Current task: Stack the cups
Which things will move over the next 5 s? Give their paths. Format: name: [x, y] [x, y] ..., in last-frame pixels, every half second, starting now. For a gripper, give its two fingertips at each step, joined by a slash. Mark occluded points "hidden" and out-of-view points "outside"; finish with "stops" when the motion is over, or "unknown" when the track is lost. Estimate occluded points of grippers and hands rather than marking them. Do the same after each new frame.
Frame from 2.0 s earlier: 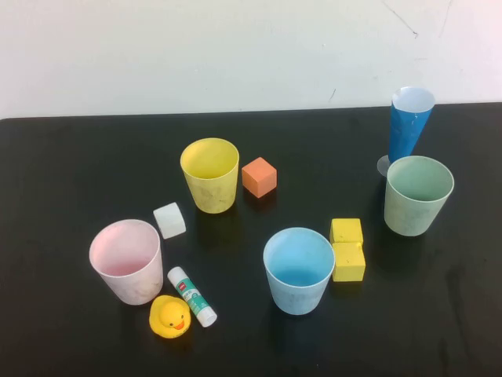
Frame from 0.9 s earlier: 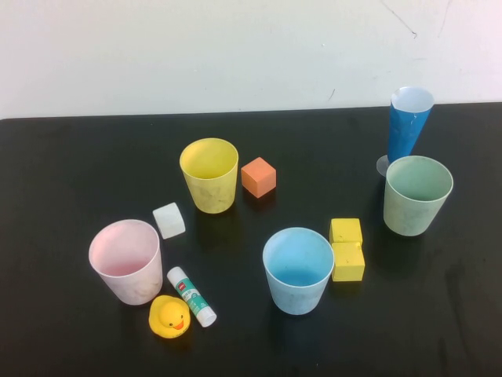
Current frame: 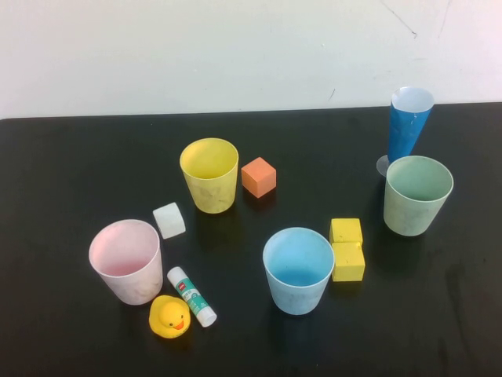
pink cup: [127, 262] [127, 262] [127, 262] [127, 262] [125, 262] [144, 108] [200, 141] [207, 159] stops
green cup: [417, 196] [417, 196] [417, 196] [417, 196] [417, 196] [417, 196] [417, 196] [417, 196] [417, 196] [413, 193] [372, 178]
robot's left gripper: outside outside outside [34, 221]/[76, 222] [95, 255]/[105, 256] [117, 106]/[118, 107] [170, 129]/[171, 130] [149, 103]/[156, 106] [95, 35]/[95, 36] [55, 92]/[55, 93] [29, 181]/[29, 181]
robot's right gripper: outside outside outside outside outside outside outside outside [453, 172]/[460, 162] [428, 197]/[444, 180] [374, 164]/[375, 162]

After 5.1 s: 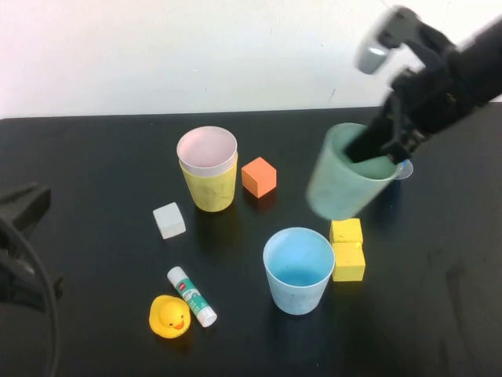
green cup: [353, 170] [312, 238] [299, 260] [296, 218] [259, 117] [240, 113] [229, 123] [217, 131] [207, 144] stops
light blue cup: [298, 271] [300, 271] [299, 271] [288, 228] [249, 125] [231, 121] [221, 132] [212, 141] [207, 153] stops
robot's left gripper: [28, 193]/[28, 193] [23, 180]/[23, 180] [22, 178]/[22, 178] [42, 243]/[42, 243] [54, 269]/[54, 269] [66, 276]/[66, 276] [66, 259]/[66, 259] [66, 259]/[66, 259] [61, 237]/[61, 237] outside outside
robot's right gripper: [348, 158]/[350, 155] [304, 221]/[305, 218] [299, 251]/[304, 228] [274, 221]/[275, 216] [231, 98]/[234, 92] [223, 118]/[225, 112] [218, 123]/[220, 115] [205, 121]/[213, 102] [213, 77]/[217, 66] outside outside

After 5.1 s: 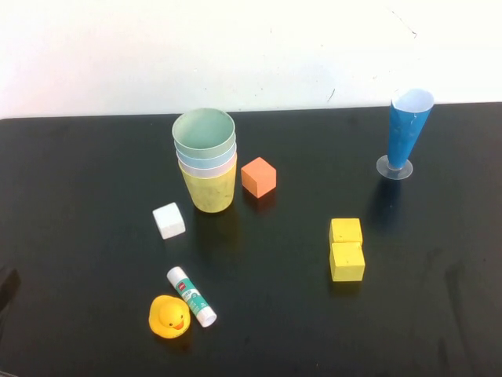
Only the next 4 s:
robot's left gripper: outside outside [0, 283]/[0, 283] outside outside stops

